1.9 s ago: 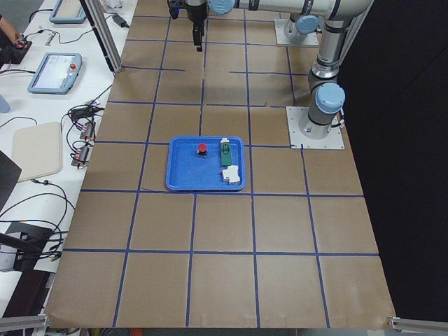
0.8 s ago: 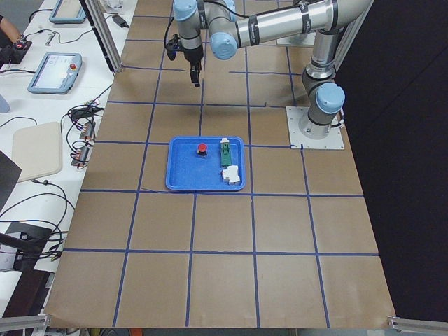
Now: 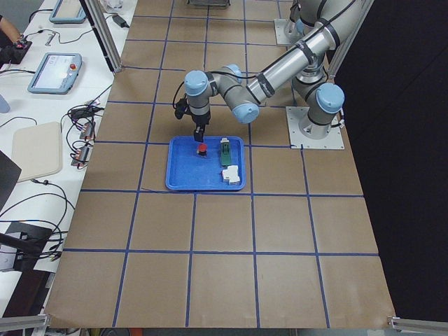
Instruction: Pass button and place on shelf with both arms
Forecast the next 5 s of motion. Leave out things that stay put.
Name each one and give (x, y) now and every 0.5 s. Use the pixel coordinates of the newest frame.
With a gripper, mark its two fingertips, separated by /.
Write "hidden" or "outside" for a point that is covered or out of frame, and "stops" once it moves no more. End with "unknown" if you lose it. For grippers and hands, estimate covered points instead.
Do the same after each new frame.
red push button: (202, 150) (202, 150) (202, 150) (203, 140) (206, 120) (208, 100) hidden hidden hidden hidden hidden
black robot gripper: (198, 142)/(201, 138) (198, 148)/(201, 143) (197, 154)/(202, 149) (198, 148)/(203, 142) (200, 129)/(206, 123) (202, 110)/(208, 103) (206, 73)/(210, 68) (211, 39)/(213, 35) (216, 23)/(217, 18) (220, 12)/(220, 8) (221, 10)/(221, 6)

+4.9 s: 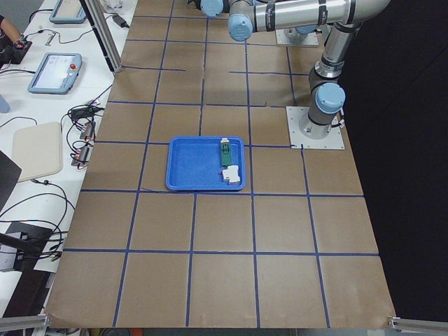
black robot gripper: (221, 10)/(221, 6) (221, 10)/(221, 6) (221, 10)/(222, 6) outside outside outside outside outside outside (228, 40)/(228, 36) (228, 41)/(228, 37)

